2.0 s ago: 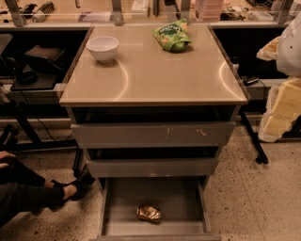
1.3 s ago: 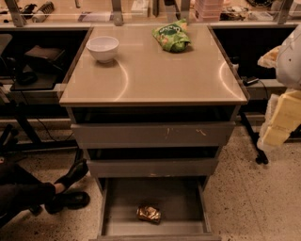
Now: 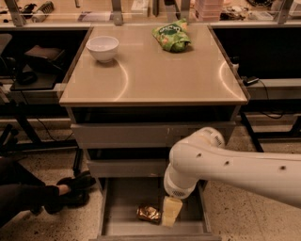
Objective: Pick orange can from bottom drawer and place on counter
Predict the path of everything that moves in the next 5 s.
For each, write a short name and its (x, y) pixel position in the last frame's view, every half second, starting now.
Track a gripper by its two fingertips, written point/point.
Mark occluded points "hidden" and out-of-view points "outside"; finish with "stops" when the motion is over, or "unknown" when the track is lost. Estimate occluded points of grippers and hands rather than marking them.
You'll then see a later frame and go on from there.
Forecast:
robot gripper with yellow fingers: (167, 225)/(172, 177) (159, 226)/(162, 177) (159, 225)/(163, 170) (166, 222)/(172, 170) (174, 213)/(182, 163) (165, 213)/(175, 167) (151, 211)/(166, 171) (149, 216)/(164, 176) (142, 216)/(157, 178) (137, 219)/(152, 185) (133, 222)/(148, 191)

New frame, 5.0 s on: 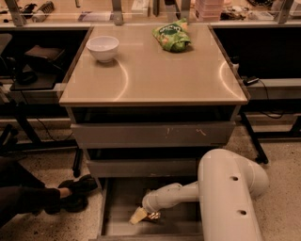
orange can: (149, 214) (148, 214) (148, 214) (146, 216) (146, 216) (149, 210) (159, 199) (171, 186) (180, 177) (188, 170) (195, 163)
robot gripper with yellow fingers: (133, 222)/(148, 191) (136, 226)/(151, 197) (137, 229)/(152, 199) (138, 225)/(146, 207) (140, 221)/(145, 208) (143, 214)/(148, 203) (152, 203)/(156, 191) (164, 190)/(168, 178) (173, 181)/(178, 168) (180, 174)/(186, 160) (188, 167)/(194, 152)

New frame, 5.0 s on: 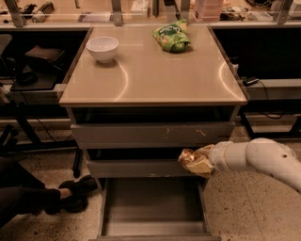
orange can: (195, 163) (206, 132) (217, 100) (219, 73) (210, 62) (214, 57) (214, 51) (208, 54) (204, 57) (201, 61) (201, 60)
robot gripper with yellow fingers: (188, 167)/(194, 152) (196, 138)/(204, 120) (205, 109)/(215, 88) (206, 81)/(215, 61) (197, 69)/(207, 49) (202, 64)/(211, 46) (203, 57)/(211, 42) (198, 59)/(205, 46) (195, 62)/(202, 49) (192, 66)/(199, 52) (192, 65)/(199, 52)

